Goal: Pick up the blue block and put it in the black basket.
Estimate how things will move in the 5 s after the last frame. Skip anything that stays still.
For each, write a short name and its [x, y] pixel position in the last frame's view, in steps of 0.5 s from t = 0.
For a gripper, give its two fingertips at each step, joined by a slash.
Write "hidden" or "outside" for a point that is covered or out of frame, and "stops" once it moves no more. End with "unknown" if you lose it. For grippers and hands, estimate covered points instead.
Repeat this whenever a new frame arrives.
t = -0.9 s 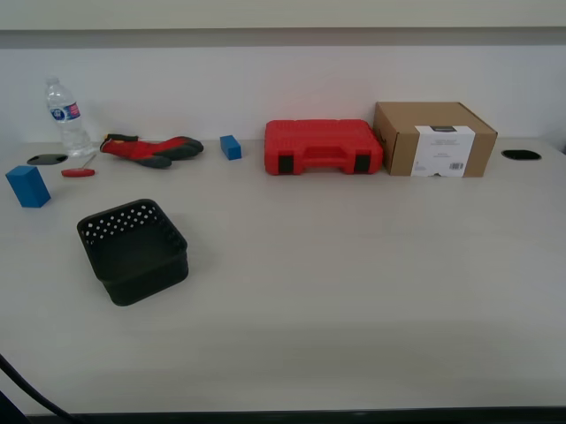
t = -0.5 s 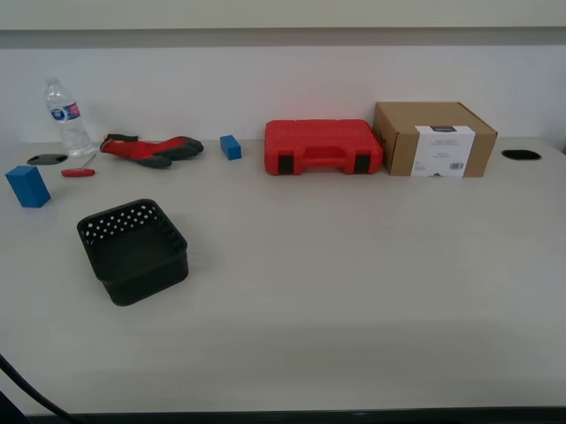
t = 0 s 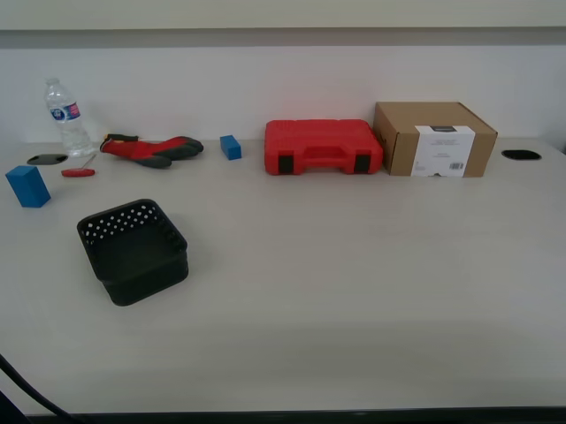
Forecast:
large blue block: [28, 186] [28, 186] [28, 186] [30, 183] [36, 163] [43, 144] [64, 114] [113, 167] [129, 227] [130, 235] [131, 241]
robot's left gripper: outside [48, 64]/[48, 64] [49, 160]/[49, 160] [3, 145]/[11, 147] outside/[39, 165] [42, 183]/[59, 185] [49, 89]/[67, 88] [130, 175]/[146, 177] [123, 218]/[140, 222] [117, 215]/[150, 221] [131, 216]/[131, 216]

